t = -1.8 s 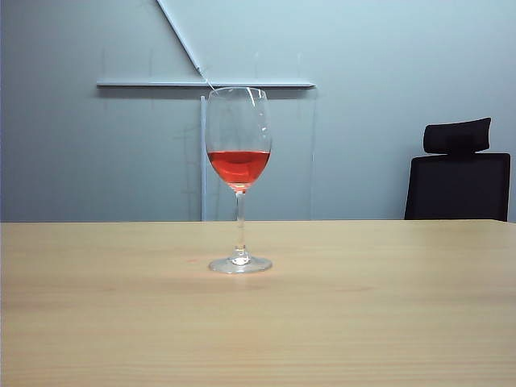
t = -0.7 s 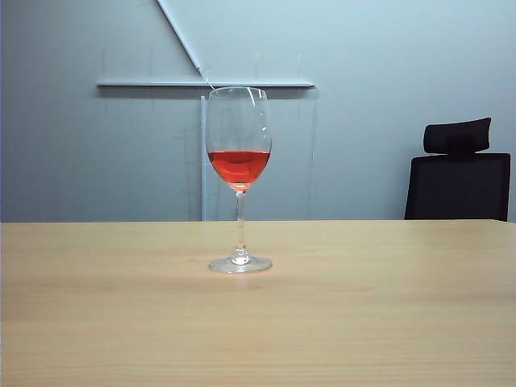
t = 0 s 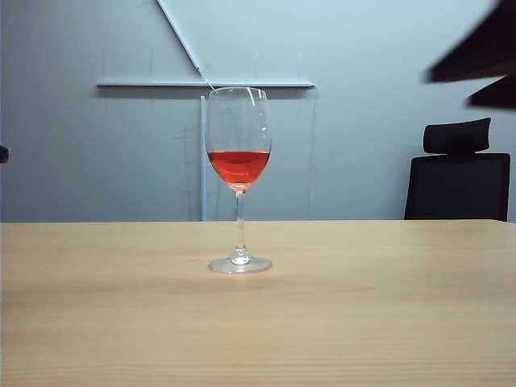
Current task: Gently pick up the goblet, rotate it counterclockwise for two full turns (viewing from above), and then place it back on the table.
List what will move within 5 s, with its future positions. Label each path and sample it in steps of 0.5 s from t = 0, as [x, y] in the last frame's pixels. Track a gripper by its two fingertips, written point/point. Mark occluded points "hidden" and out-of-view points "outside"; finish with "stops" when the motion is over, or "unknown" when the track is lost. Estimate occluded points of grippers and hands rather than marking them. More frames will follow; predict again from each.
goblet with red liquid: [239, 168] [239, 168] [239, 168] [239, 168] [239, 168] [237, 168] [234, 167] [231, 165] [244, 147] [266, 104] [241, 83]
robot's left gripper: [7, 158]/[7, 158] [10, 128]/[10, 128] stops
robot's right gripper: [441, 68]/[479, 92] [260, 174]/[310, 179] [223, 195]/[267, 197] [213, 204]/[252, 205] [218, 201]/[245, 202] [209, 206]/[229, 207] [209, 197]/[223, 198] [215, 206]/[218, 206] [218, 178]/[220, 179] [263, 145]/[266, 146] [239, 142]/[242, 141]

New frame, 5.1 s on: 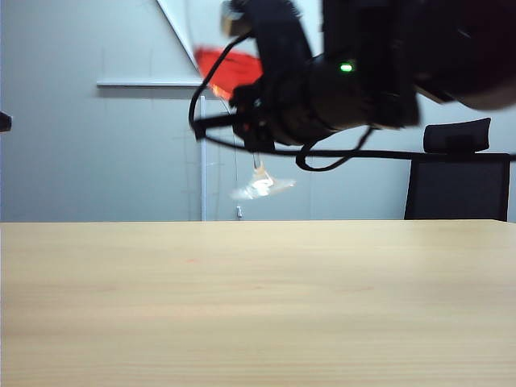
goblet with red liquid: [234, 79] [297, 80] [295, 110] [257, 103] [208, 67] [239, 60] [256, 105] [257, 151] [243, 166] stops
robot's left gripper: [10, 125]/[10, 125] [10, 125]/[10, 125] [10, 125]/[10, 125] [10, 125]/[10, 125] [10, 125]/[10, 125] [10, 125]/[10, 125] [10, 125]/[10, 125] [10, 125]/[10, 125] [10, 125]/[10, 125] [10, 125]/[10, 125] outside
robot's right gripper: [238, 128]/[241, 128] [259, 106]/[262, 107] [280, 154]/[283, 156] [250, 143]/[253, 143] [191, 106]/[194, 106] [217, 97]/[221, 98] [255, 154]/[258, 155] [240, 195]/[242, 196] [230, 207]/[233, 207] [226, 217]/[245, 217] [267, 165]/[290, 167]

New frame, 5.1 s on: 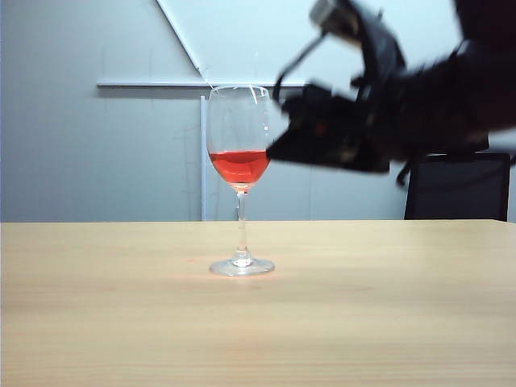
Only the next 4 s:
robot's right gripper: [267, 153]/[287, 156] [323, 47]/[323, 48] [349, 18]/[350, 19] [357, 1]/[357, 1] outside outside outside outside outside

